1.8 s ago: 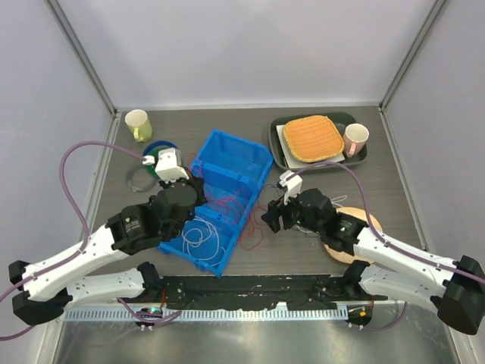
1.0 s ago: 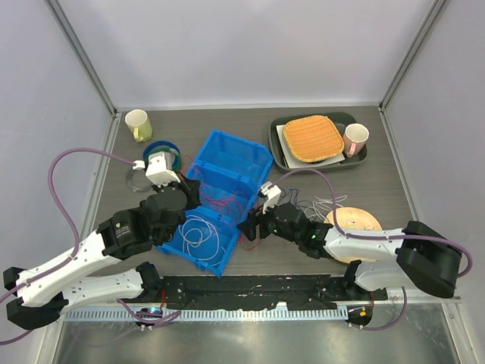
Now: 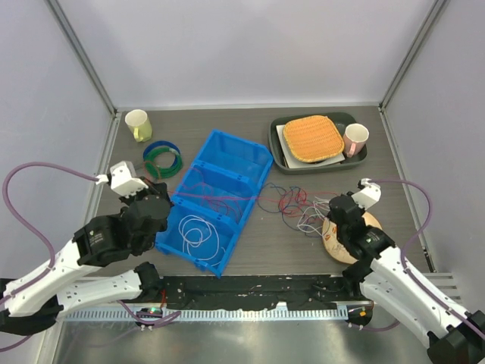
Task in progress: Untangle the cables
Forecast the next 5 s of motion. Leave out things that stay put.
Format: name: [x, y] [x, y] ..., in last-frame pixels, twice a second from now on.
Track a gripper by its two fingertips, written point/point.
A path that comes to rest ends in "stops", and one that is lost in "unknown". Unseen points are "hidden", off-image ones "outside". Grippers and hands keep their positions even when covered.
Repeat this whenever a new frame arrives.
red cable: [241, 199] [212, 202] [184, 206] [188, 203] [206, 204] [224, 205] stops
robot's left gripper: [164, 183]/[165, 183] [145, 179]/[146, 178] [117, 177]/[117, 177] [118, 170]/[118, 169] [176, 145]/[177, 145] [201, 173]/[202, 173] [203, 192]/[210, 192] [216, 185]/[242, 195] [251, 200]/[270, 221] [256, 203]/[272, 222] [258, 215]/[264, 222]
robot's right gripper: [337, 205]/[338, 205] [349, 211]/[349, 211] [370, 208]/[370, 208] [366, 206]/[367, 207] [333, 200]/[335, 201] [332, 200]/[334, 201] [331, 201]/[333, 202] stops

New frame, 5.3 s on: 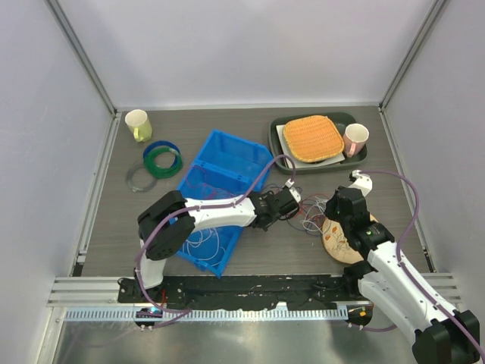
red cable: [296, 203] [296, 203] [296, 203] [294, 199] [285, 179] [291, 166] [295, 173] [275, 172] [240, 159] [214, 141] [219, 161]
robot's left gripper: [260, 218]/[260, 218] [254, 189]/[254, 189] [215, 188]/[215, 188] [211, 187]/[239, 189] [246, 192]/[267, 206] [262, 188]/[284, 204] [277, 196]/[297, 211] [292, 198]/[292, 198] [257, 152]/[258, 152] [227, 150]/[228, 150] [222, 176]/[222, 176]
robot's right gripper: [328, 203]/[332, 204] [328, 203]/[332, 204] [328, 203]/[332, 204] [323, 199]/[324, 199] [295, 153]/[295, 153] [306, 144]/[306, 145] [308, 144]/[309, 144] [308, 145]/[309, 145] [295, 149]/[313, 150] [310, 188]/[330, 192] [315, 185]/[335, 190]

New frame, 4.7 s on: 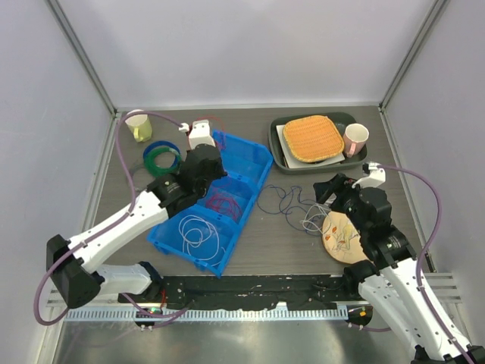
red cable: [214, 140] [223, 176] [223, 180] [224, 183] [224, 186] [225, 186] [226, 184] [227, 182] [221, 190] [217, 193] [217, 191]
robot's left gripper: [220, 159]/[220, 159] [218, 189]/[219, 189] [203, 194]/[228, 193] [202, 205]/[230, 207] [204, 208]/[232, 211] [204, 208]/[231, 211] [205, 209]/[232, 211] [193, 204]/[221, 204] [166, 205]/[193, 196] [171, 206]/[198, 197] [170, 206]/[197, 197]
robot's right gripper: [315, 185]/[335, 190] [315, 185]/[335, 191] [314, 185]/[334, 191] [282, 187]/[296, 180] [229, 184]/[234, 163] [223, 173]/[224, 169] [230, 157]/[230, 156] [232, 159]/[232, 159] [216, 196]/[217, 195] [206, 191]/[207, 190] [210, 191]/[220, 183]

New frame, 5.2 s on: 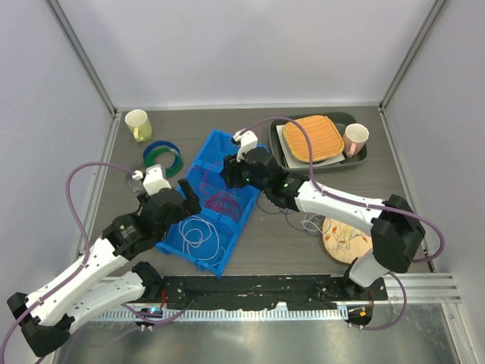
robot's left gripper: [170, 206]/[197, 197] [170, 206]/[197, 197] [170, 206]/[197, 197] [170, 206]/[197, 197] [170, 206]/[197, 197] [170, 206]/[197, 197] [170, 206]/[197, 197] [170, 206]/[197, 197] [185, 202]/[213, 198] [259, 189]/[282, 199] [291, 176]/[308, 189]
robot's right gripper: [222, 173]/[235, 167] [238, 162]/[250, 160] [229, 167]/[240, 165] [220, 171]/[231, 170] [214, 177]/[222, 175] [214, 187]/[216, 186] [219, 195]/[220, 195] [228, 186]/[246, 178] [282, 192]/[308, 191] [316, 188]/[342, 197] [328, 189]/[350, 200]

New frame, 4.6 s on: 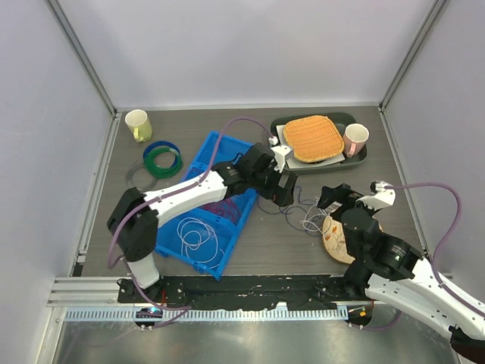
dark blue cable: [282, 200] [282, 200] [283, 198] [279, 190] [260, 181] [244, 183] [225, 179] [209, 164] [218, 150] [231, 145] [230, 152]
dark blue cable: [302, 217] [302, 217] [300, 215] [290, 210] [273, 209] [267, 208] [269, 205] [289, 198] [304, 196] stops
white cable: [319, 214] [319, 214] [318, 214] [312, 215] [305, 216] [303, 213] [304, 211] stops
robot's left gripper: [272, 188]/[293, 201] [291, 178]/[308, 191] [296, 192]/[296, 193] [276, 154]/[277, 154] [252, 149]/[252, 150] [229, 147]/[230, 147] [209, 155]/[209, 155] [183, 142]/[183, 142] [196, 115]/[197, 115] [218, 102]/[218, 102] [210, 120]/[211, 120]
robot's right gripper: [324, 188]/[348, 198] [327, 189]/[349, 200] [323, 190]/[347, 200] [306, 191]/[333, 196] [269, 203]/[291, 191] [263, 204]/[284, 194] [276, 208]/[287, 205] [319, 207]/[320, 207] [315, 209]/[317, 209] [311, 211]/[314, 211] [311, 211]/[314, 211]

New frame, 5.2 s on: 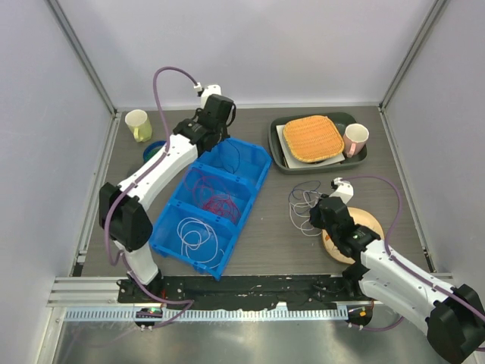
white cable: [306, 210] [306, 210] [298, 207] [289, 204] [281, 201] [276, 202] [271, 202] [254, 188] [226, 178] [202, 216] [198, 228]
robot's left gripper: [217, 132]/[217, 131] [212, 146]/[238, 144] [229, 175]/[257, 181] [241, 205]/[264, 215] [251, 204]/[276, 217] [271, 209]/[284, 217] [277, 207]/[278, 207] [259, 179]/[260, 179] [216, 170]/[216, 170] [199, 210]/[200, 210] [196, 224]/[197, 224]
robot's right gripper: [311, 211]/[314, 211] [311, 211]/[314, 212] [299, 205]/[300, 205] [280, 183]/[280, 182] [279, 188]/[279, 188] [277, 193]/[277, 193] [275, 193]/[287, 194] [293, 186]/[315, 192] [299, 185]/[321, 192] [293, 191]/[315, 196] [292, 192]/[315, 197]

